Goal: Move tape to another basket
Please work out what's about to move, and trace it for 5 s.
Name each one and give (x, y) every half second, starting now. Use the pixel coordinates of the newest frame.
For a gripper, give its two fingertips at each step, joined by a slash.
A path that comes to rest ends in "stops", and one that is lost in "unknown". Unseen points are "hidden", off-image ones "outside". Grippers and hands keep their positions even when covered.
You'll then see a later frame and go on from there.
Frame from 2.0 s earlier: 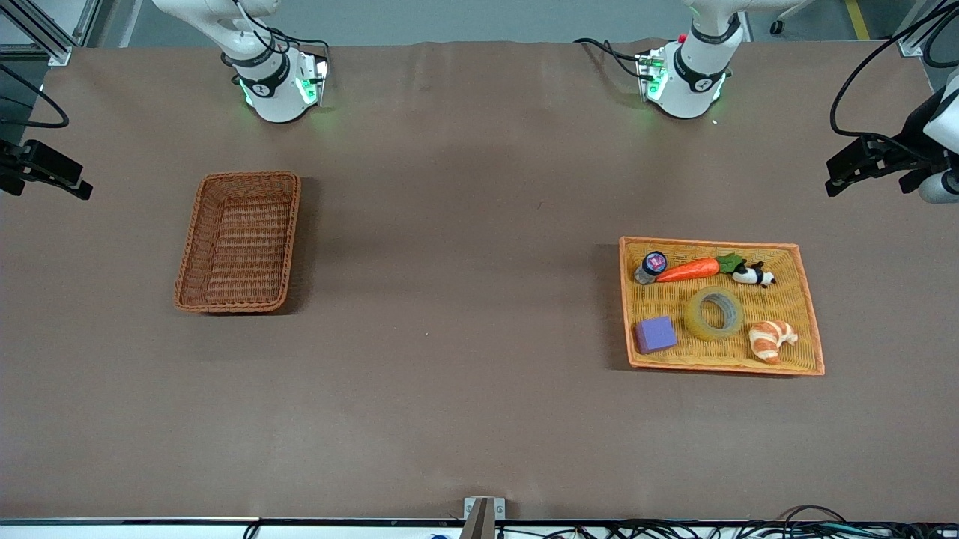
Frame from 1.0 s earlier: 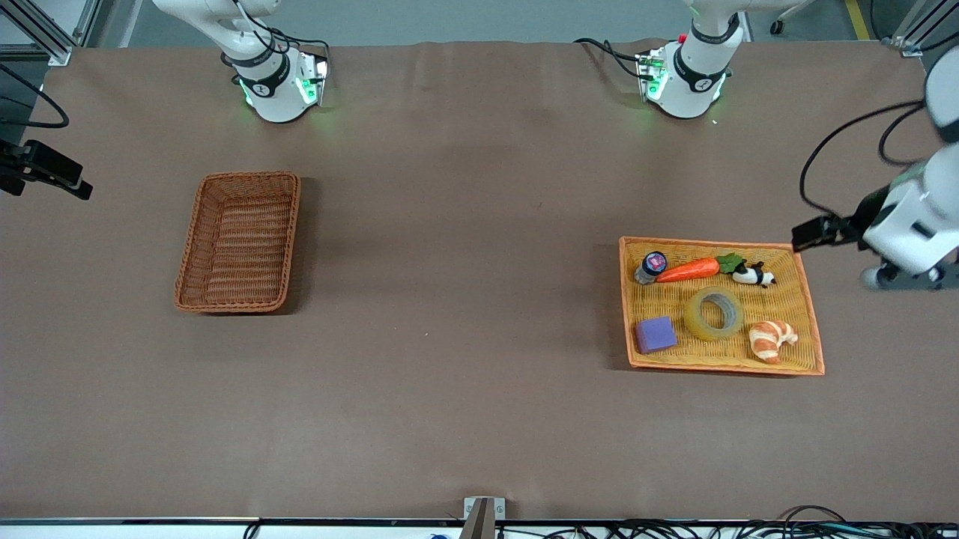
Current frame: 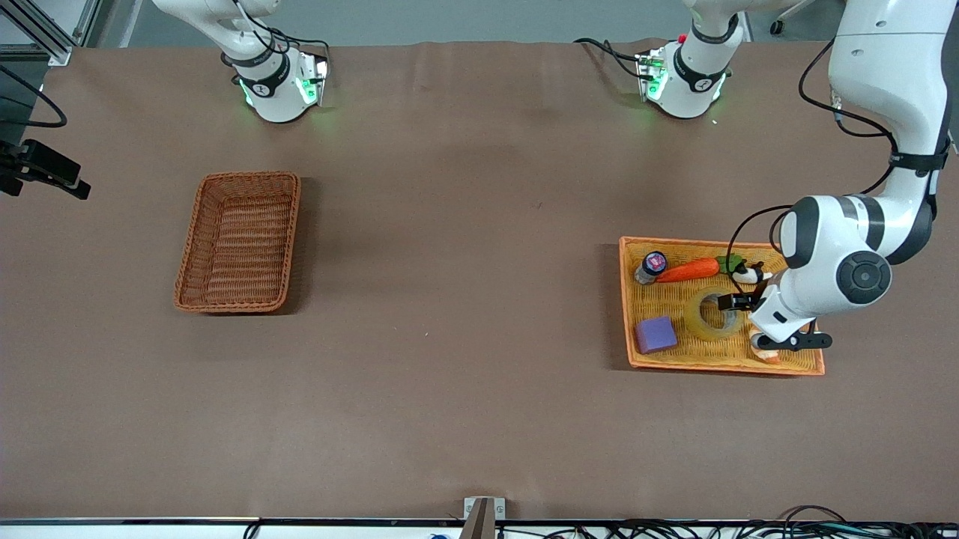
yellowish tape roll: (715, 313) (715, 313) (715, 313) (709, 313) (698, 313) (624, 299) (495, 264) (430, 255) stops
robot's left gripper: (726, 306)/(766, 304) (732, 309)/(764, 306) (729, 310)/(753, 308) (732, 310)/(741, 309) (743, 310)/(753, 309) (646, 298)/(656, 298) (502, 254)/(512, 252) (444, 247)/(452, 246) (439, 253)/(455, 250) (472, 283)/(516, 270) (635, 288)/(692, 271)
robot's right gripper: (22, 190)/(85, 193) (22, 190)/(85, 193) (22, 190)/(85, 193) (22, 190)/(85, 193) (22, 190)/(85, 193) (22, 190)/(84, 193) (21, 190)/(84, 193) (30, 193)/(91, 195) (39, 199)/(98, 201) (134, 236)/(191, 230) (299, 266)/(347, 260)

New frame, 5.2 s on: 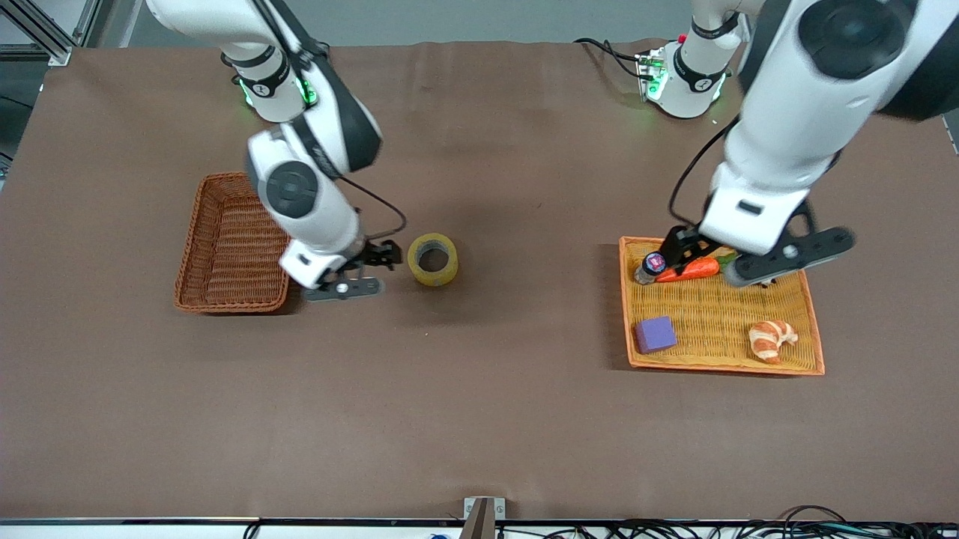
yellowish tape roll: (433, 259) (433, 259) (433, 259) (433, 259) (420, 258) (348, 255) (277, 252) (231, 249) (236, 247) (241, 245) (244, 244)
robot's left gripper: (679, 269)/(739, 251) (744, 241)/(808, 223) (777, 243)/(845, 234) (818, 231)/(888, 230) (832, 204)/(898, 204) (830, 197)/(896, 196) stops
robot's right gripper: (346, 271)/(390, 266) (398, 274)/(437, 268) (392, 274)/(430, 267) (400, 270)/(433, 263) (405, 269)/(424, 265) (398, 268)/(408, 267) (256, 263)/(267, 263) (194, 255)/(204, 254) (204, 250)/(213, 248) (220, 249)/(229, 247) (172, 263)/(210, 256)

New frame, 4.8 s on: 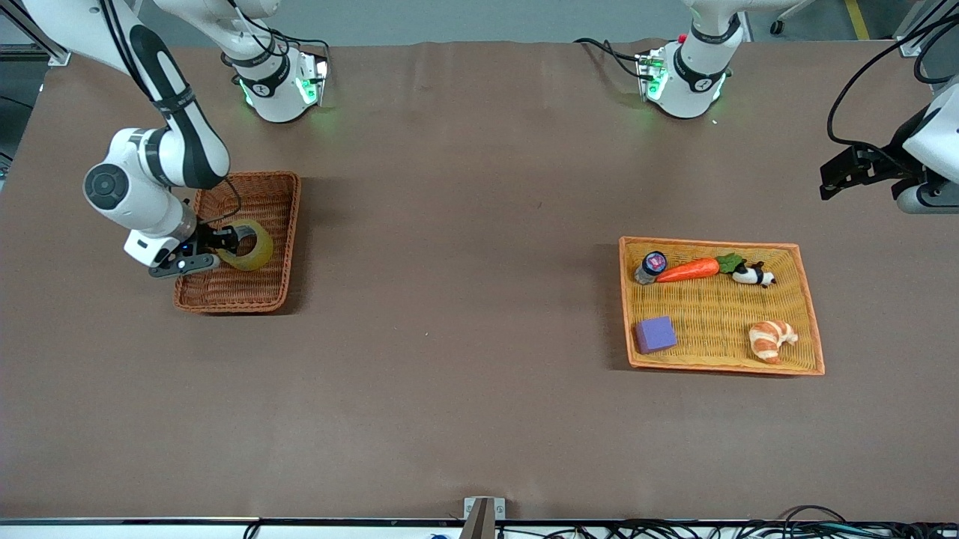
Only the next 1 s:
robot's right gripper: (209, 254)/(231, 250) (118, 264)/(168, 260) (45, 231)/(107, 239)

